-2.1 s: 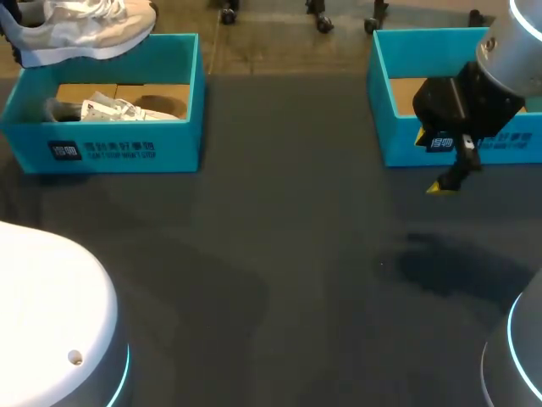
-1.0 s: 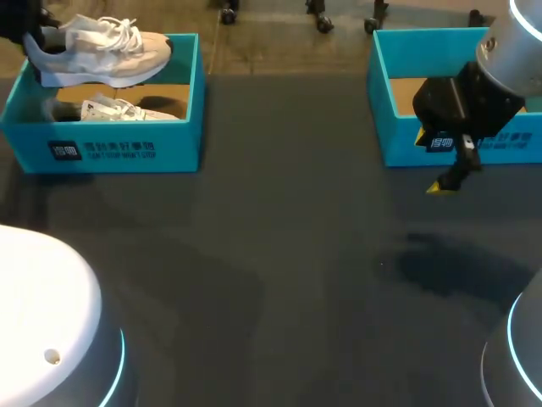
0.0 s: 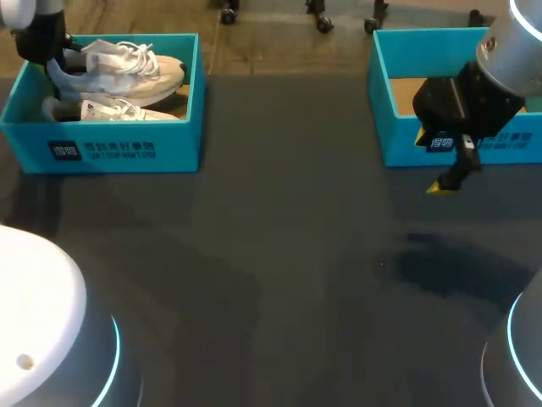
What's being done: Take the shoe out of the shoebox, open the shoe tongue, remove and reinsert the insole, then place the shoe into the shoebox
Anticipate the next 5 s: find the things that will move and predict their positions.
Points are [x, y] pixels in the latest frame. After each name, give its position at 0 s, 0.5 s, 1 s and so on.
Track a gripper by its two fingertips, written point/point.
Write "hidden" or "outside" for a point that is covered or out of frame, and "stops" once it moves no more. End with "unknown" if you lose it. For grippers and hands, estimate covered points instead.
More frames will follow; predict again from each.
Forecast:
beige and white sneaker: [116, 75] [121, 84] [123, 88] stops
robot's left gripper: [55, 74]/[48, 72] [62, 80]/[55, 78] [65, 84]/[59, 82] [70, 86]/[53, 79] [75, 78]/[42, 68] [65, 69]/[38, 62] [51, 76]/[24, 69] [54, 97]/[28, 90] [58, 107]/[32, 100] [64, 118]/[38, 111] [66, 122]/[41, 116]

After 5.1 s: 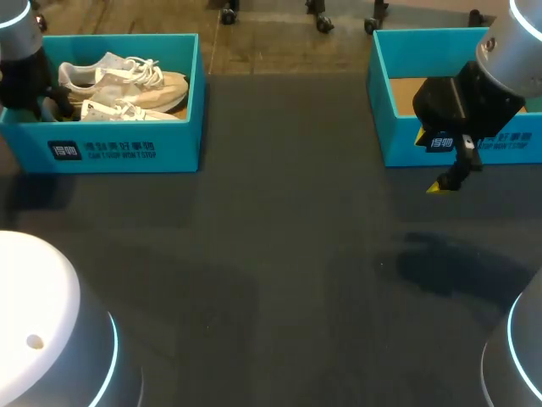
white sneaker with black logo: [113, 120] [113, 120] [109, 106] [101, 80] [92, 54] [83, 28] [80, 24] [87, 26] [114, 44] [150, 73] [184, 98]
robot's left gripper: [68, 123]/[41, 117] [61, 124]/[47, 121] [48, 117]/[43, 115] [35, 88]/[29, 86] [25, 57]/[19, 55] [9, 26]/[3, 24] [8, 25]/[1, 23] [4, 28]/outside [40, 52]/[33, 50] [71, 75]/[64, 72] [104, 98]/[97, 95]

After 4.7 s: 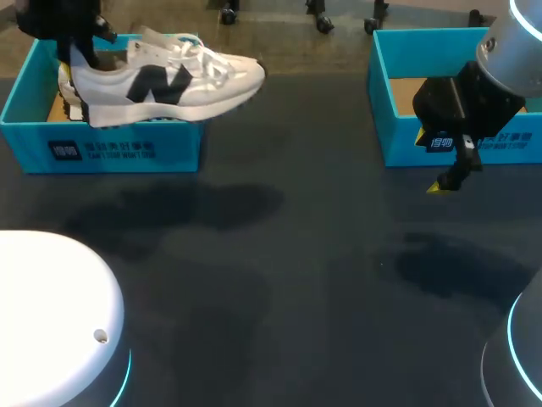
white sneaker with black logo: [163, 82] [198, 108] [229, 153] [252, 181] [275, 209] [275, 226] [274, 243] [276, 250] [278, 253] stops
robot's left gripper: [85, 83]/[78, 81] [115, 110]/[108, 106] [143, 148]/[136, 144] [171, 179]/[164, 175] [191, 202]/[184, 199] [198, 225]/[192, 222] [199, 237]/[193, 233] [203, 243]/[197, 240] [210, 250]/[197, 242] [227, 245]/[187, 227] [225, 235]/[179, 225]

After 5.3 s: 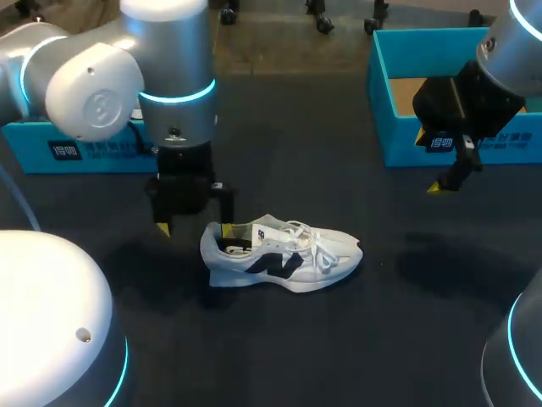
robot's left gripper: [221, 232]/[172, 232] [208, 206]/[161, 223] [173, 197]/[129, 220] [172, 198]/[128, 222] [167, 176]/[131, 209] [158, 187]/[134, 225] [165, 213]/[150, 252] [183, 228]/[174, 267] [203, 234]/[197, 272] [204, 237]/[200, 275] [207, 235]/[204, 273]

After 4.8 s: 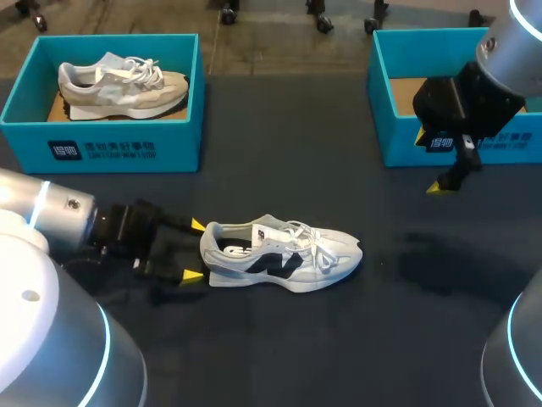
robot's left gripper: [206, 237]/[201, 275] [217, 234]/[214, 271] [228, 237]/[225, 274] [236, 239]/[233, 277] stops
robot's right gripper: [433, 192]/[421, 149] [432, 192]/[421, 149] [432, 192]/[421, 149] [432, 192]/[421, 149] [432, 192]/[421, 149] [432, 192]/[421, 149] [393, 181]/[407, 140] [340, 175]/[371, 142] [285, 188]/[321, 158] [254, 210]/[295, 185] [237, 229]/[284, 215]

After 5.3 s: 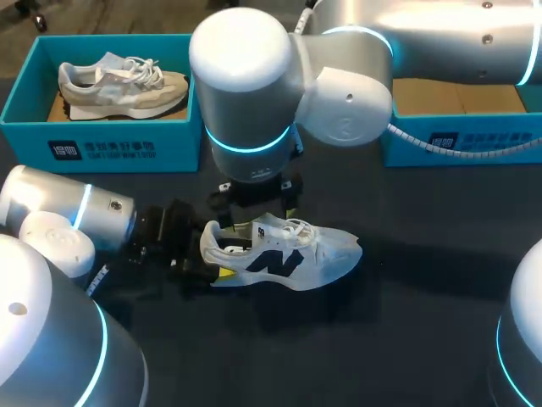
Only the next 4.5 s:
robot's right gripper: [235, 229]/[282, 215] [245, 222]/[293, 216] [245, 229]/[292, 223] [239, 239]/[284, 230] [245, 252]/[287, 239] [256, 247]/[296, 232] [273, 231]/[284, 227] [293, 227]/[294, 227] [327, 230]/[329, 230] [337, 242]/[344, 242]

